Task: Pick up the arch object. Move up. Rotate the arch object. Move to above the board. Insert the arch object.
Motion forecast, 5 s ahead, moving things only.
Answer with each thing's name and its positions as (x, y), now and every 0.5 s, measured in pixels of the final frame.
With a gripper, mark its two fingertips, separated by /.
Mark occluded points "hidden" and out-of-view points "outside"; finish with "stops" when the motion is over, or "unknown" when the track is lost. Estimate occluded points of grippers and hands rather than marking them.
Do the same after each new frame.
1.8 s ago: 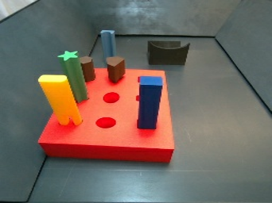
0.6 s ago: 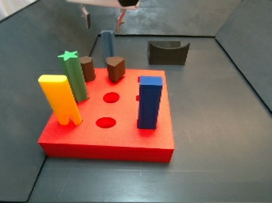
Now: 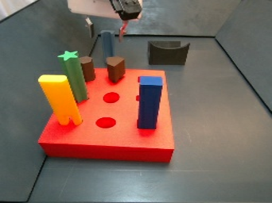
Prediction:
light blue arch peg: (109, 47) (109, 47) (107, 45) (107, 45) (106, 36) (109, 23) (116, 9) (118, 4) stops
gripper: (120, 42)/(95, 38) (120, 46)/(95, 43) (114, 44)/(103, 42) (114, 44)/(103, 43) (114, 37)/(103, 36) (117, 20)/(105, 19) outside outside outside outside outside

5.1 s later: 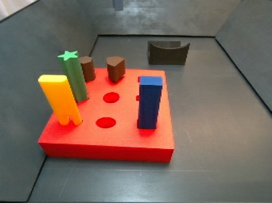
light blue arch peg: (118, 5) (117, 5) (118, 5) (118, 5) (118, 5) (118, 5) (117, 8) (118, 19) (119, 31) (120, 42) (120, 47)
gripper: outside outside outside outside outside outside outside (113, 15)/(126, 15) (115, 33)/(126, 34) (110, 44)/(132, 44) (108, 32)/(135, 32)

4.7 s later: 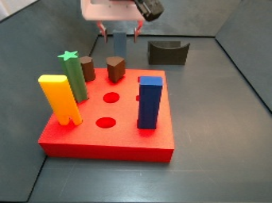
gripper: (109, 42)/(135, 42) (107, 24)/(135, 24) (106, 23)/(133, 21) (108, 25)/(131, 19) (111, 26)/(128, 18) (115, 27)/(124, 18) (120, 27)/(120, 18) (125, 27)/(115, 18) (129, 26)/(111, 19) (132, 24)/(108, 20) (134, 23)/(106, 21)

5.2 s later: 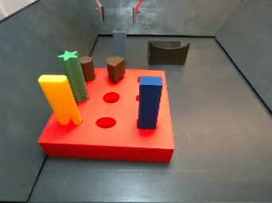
light blue arch peg: (120, 47) (120, 47) (119, 45) (118, 39) hidden hidden hidden hidden hidden hidden hidden
gripper: (134, 22)/(106, 22) (133, 34)/(106, 33) (128, 47)/(113, 46) (125, 35)/(113, 34) (124, 13)/(111, 12) outside outside outside outside outside outside

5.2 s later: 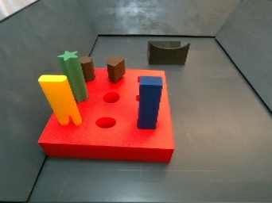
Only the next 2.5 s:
light blue arch peg: hidden (148, 8) (146, 25) (150, 47) (148, 56) (148, 61)
gripper: outside outside (158, 24)/(140, 23) (161, 49)/(144, 49) (158, 60)/(141, 60) (157, 63)/(140, 62)

